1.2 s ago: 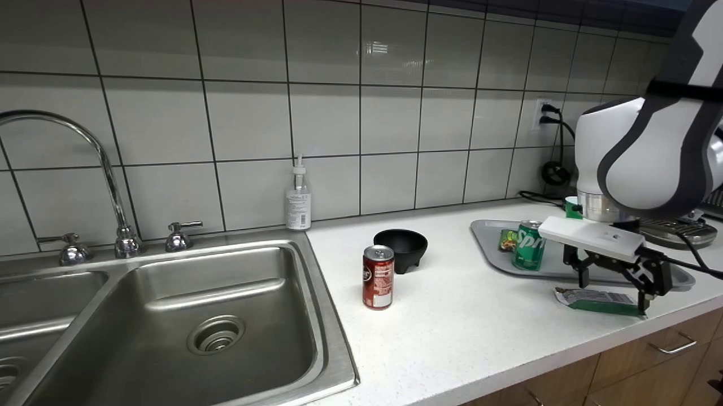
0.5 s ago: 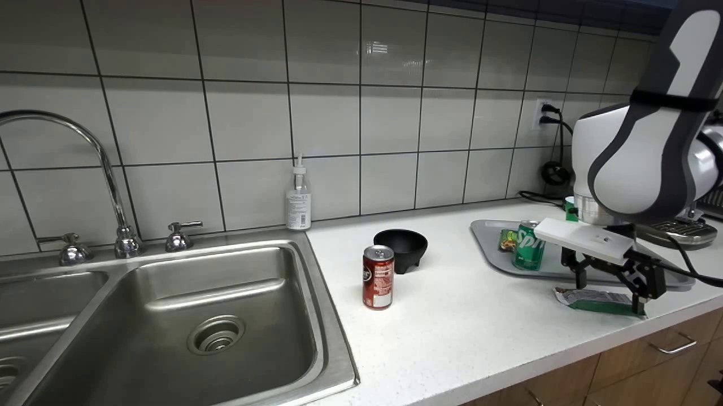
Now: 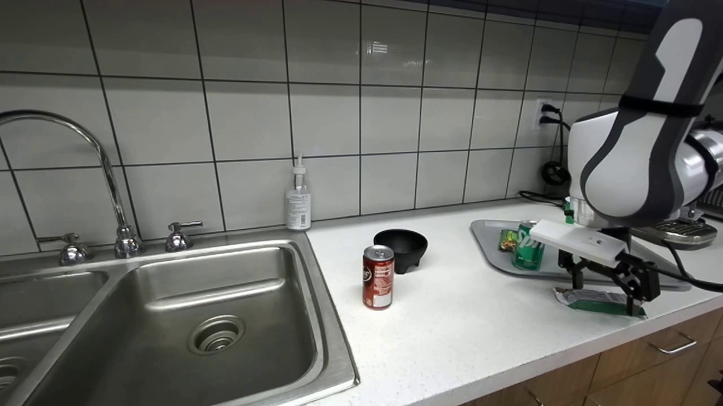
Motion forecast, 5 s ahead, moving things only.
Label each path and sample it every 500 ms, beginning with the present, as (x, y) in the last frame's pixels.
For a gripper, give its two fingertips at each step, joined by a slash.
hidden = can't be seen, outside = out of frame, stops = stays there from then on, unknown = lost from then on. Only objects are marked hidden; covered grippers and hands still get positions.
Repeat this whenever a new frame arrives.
green snack bar packet: (600, 301) (598, 298) (596, 294) (594, 289) (592, 271) (586, 252) (585, 245) (580, 249) (578, 255) (577, 258) (576, 260)
gripper: (631, 311)/(579, 290) (610, 306)/(584, 295) (607, 303)/(587, 294) (609, 293)/(589, 285) (608, 278)/(589, 270) (599, 256)/(580, 250) (600, 248)/(581, 243) (595, 252)/(577, 247) (592, 258)/(574, 252) (592, 261)/(573, 255) (602, 257)/(560, 245)

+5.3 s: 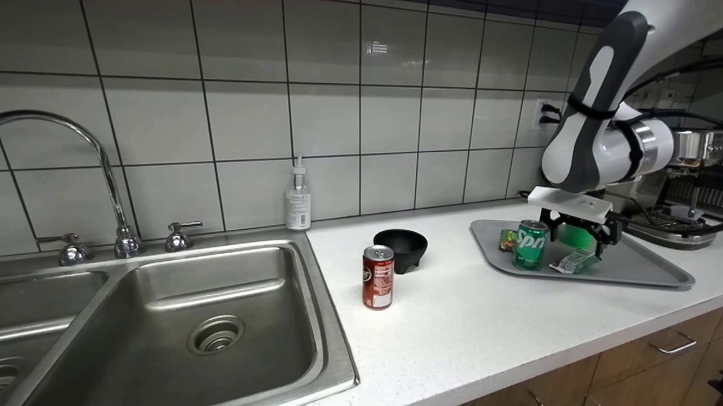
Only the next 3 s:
gripper: (598, 253)/(555, 241) (591, 239)/(549, 227) (579, 224)/(536, 213) (562, 212)/(519, 203) (543, 208)/(500, 200) (524, 207)/(480, 201) (509, 205)/(465, 201)

